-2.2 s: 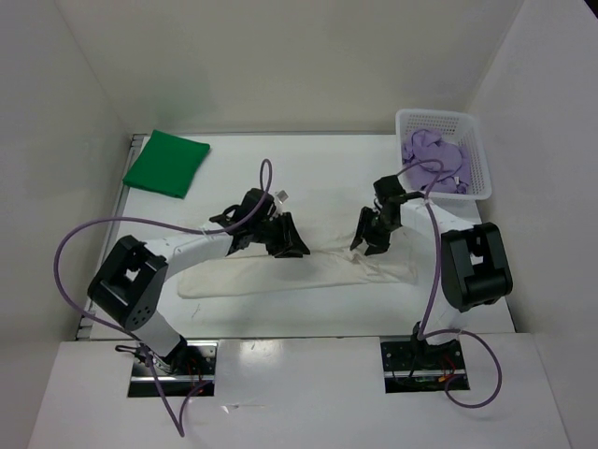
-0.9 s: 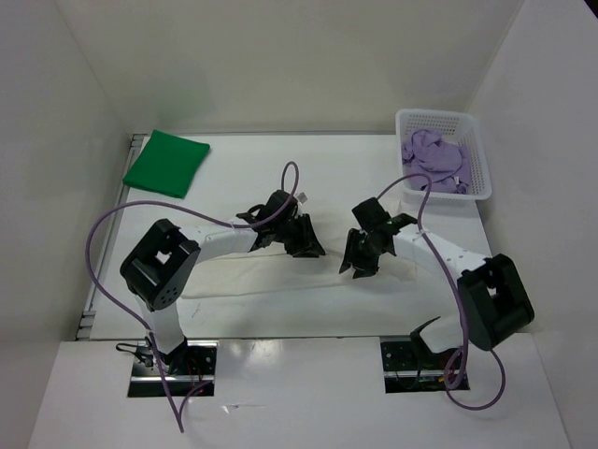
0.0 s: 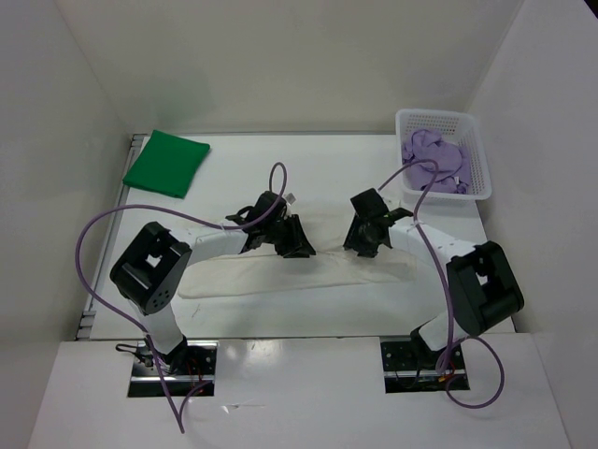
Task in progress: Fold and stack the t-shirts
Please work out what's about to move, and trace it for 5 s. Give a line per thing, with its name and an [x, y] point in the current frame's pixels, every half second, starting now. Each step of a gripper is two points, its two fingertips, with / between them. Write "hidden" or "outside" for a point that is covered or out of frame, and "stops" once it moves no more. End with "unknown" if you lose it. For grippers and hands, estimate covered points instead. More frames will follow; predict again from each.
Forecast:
robot's left gripper: [310, 255]/[315, 253] [304, 252]/[308, 249] [292, 243]/[296, 241] [290, 228]/[295, 226] [287, 239]/[291, 237] [285, 244]/[289, 242] [286, 243]/[290, 241] [286, 243]/[290, 241] [283, 243]/[288, 240] [278, 239]/[283, 236] [275, 238]/[280, 235]
robot's right gripper: [347, 248]/[357, 253] [343, 251]/[353, 255] [339, 245]/[339, 245] [344, 257]/[349, 261] [339, 261]/[352, 266] [337, 265]/[348, 271] [334, 266]/[344, 271] [340, 264]/[345, 267] [325, 257]/[325, 257] [340, 255]/[350, 260] [383, 231]/[391, 239]

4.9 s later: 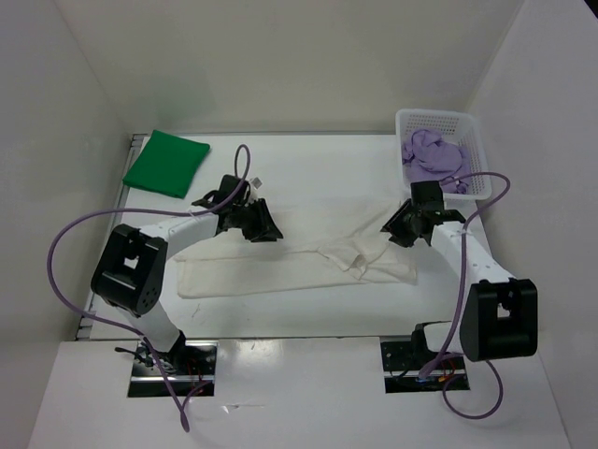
robot's left gripper: [277, 238]/[282, 236] [266, 246]/[271, 244] [275, 246]/[280, 244] [326, 273]/[332, 271] [337, 266]/[341, 263] [340, 268]/[344, 264] [344, 266]/[344, 266] [337, 262]/[337, 262] [309, 273]/[309, 273] [290, 271]/[296, 266] [277, 263]/[283, 259]
robot's right gripper: [383, 231]/[390, 237] [386, 241]/[393, 247] [389, 240]/[389, 240] [397, 219]/[397, 219] [389, 206]/[392, 209] [383, 222]/[386, 225] [382, 221]/[385, 224] [379, 227]/[383, 230] [377, 232]/[384, 238] [374, 245]/[382, 251] [368, 248]/[378, 257]

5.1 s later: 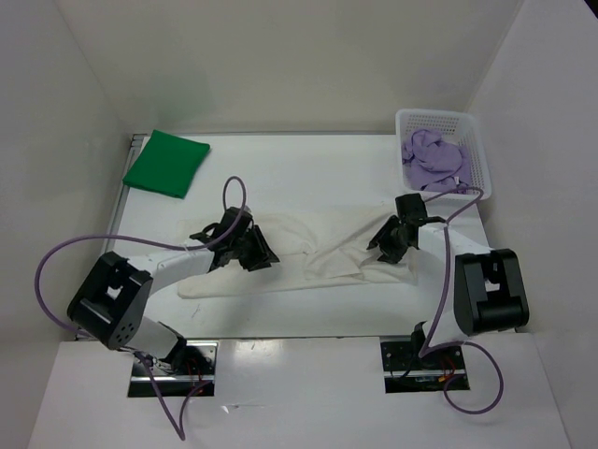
robot's left gripper: [271, 263]/[278, 259] [245, 270]/[252, 266] [240, 270]/[247, 266] [263, 253]/[270, 250] [308, 280]/[319, 278] [316, 277]/[317, 277] [312, 277]/[312, 277] [305, 279]/[312, 276] [315, 276]/[320, 274] [319, 274]/[319, 274] [297, 288]/[310, 285]
robot's right gripper: [369, 249]/[378, 258] [380, 233]/[380, 233] [378, 227]/[382, 230] [380, 226]/[380, 226] [362, 249]/[370, 255] [368, 239]/[368, 239] [371, 238]/[378, 243] [371, 251]/[376, 256] [372, 264]/[375, 267] [372, 264]/[372, 264] [377, 223]/[386, 231]

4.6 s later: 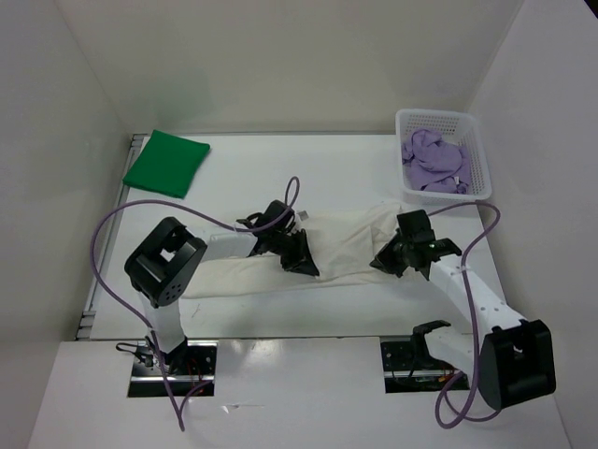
white t-shirt: [301, 249] [301, 249] [301, 249] [300, 249] [299, 249] [299, 249] [299, 249] [294, 247] [277, 235] [272, 228] [272, 227]
robot's left gripper: [318, 274]/[318, 274] [296, 285]/[308, 282] [299, 230]/[309, 225] [271, 225]/[279, 218] [258, 221]/[265, 213] [260, 222]/[268, 215] [268, 239]/[278, 234] [247, 230]/[255, 222] [223, 219]/[228, 210] [215, 210]/[222, 199] [261, 209]/[269, 203]
robot's right gripper: [372, 264]/[372, 264] [376, 222]/[385, 231] [364, 226]/[376, 235] [373, 243]/[373, 243] [370, 263]/[377, 269] [372, 245]/[372, 245] [388, 211]/[396, 217] [390, 220]/[392, 221] [360, 199]/[360, 199] [352, 184]/[359, 190] [363, 177]/[367, 180]

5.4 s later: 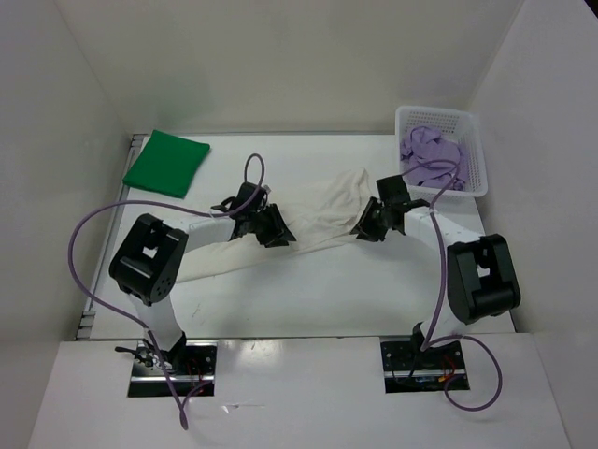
robot's left gripper: [289, 242]/[294, 239] [289, 244]/[295, 241] [294, 246]/[300, 242] [297, 245]/[297, 245] [292, 240]/[292, 240] [287, 250]/[288, 249] [270, 244]/[279, 238] [264, 262]/[274, 256] [267, 260]/[276, 255] [266, 260]/[274, 255] [259, 261]/[267, 256]
robot's right gripper: [353, 232]/[357, 235] [348, 232]/[353, 236] [346, 227]/[350, 230] [347, 226]/[347, 226] [353, 232]/[353, 232] [356, 253]/[357, 254] [346, 208]/[356, 214] [354, 183]/[362, 187] [357, 185]/[357, 185] [357, 162]/[357, 162] [351, 169]/[361, 173]

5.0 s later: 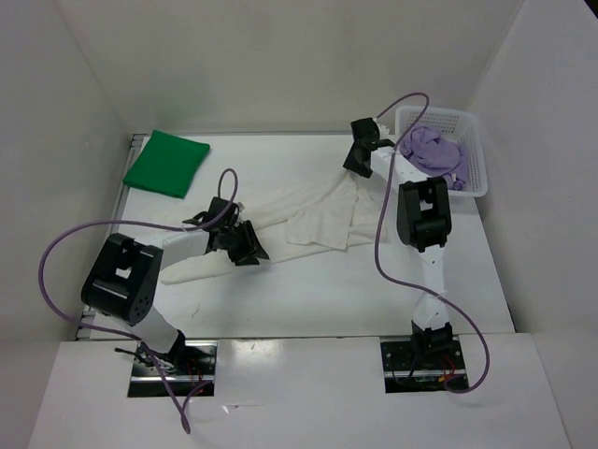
white t-shirt: [278, 225] [273, 227] [266, 223] [251, 215] [250, 214] [250, 214] [250, 214] [256, 217] [277, 227] [295, 231] [306, 234]
robot's left gripper: [259, 261]/[267, 256] [229, 214]/[237, 206] [206, 232]/[211, 224] [204, 255]/[210, 245] [205, 233]/[208, 230] [204, 230]/[209, 224] [202, 232]/[212, 222] [204, 233]/[215, 223] [238, 252]/[251, 247] [250, 302]/[262, 298] [248, 326]/[260, 321]
robot's right gripper: [351, 169]/[361, 173] [342, 200]/[343, 200] [339, 224]/[339, 224] [308, 167]/[308, 167] [272, 159]/[272, 159] [288, 210]/[296, 211] [264, 262]/[277, 266] [250, 254]/[250, 254] [333, 251]/[337, 253] [343, 274]/[353, 282] [344, 314]/[353, 323]

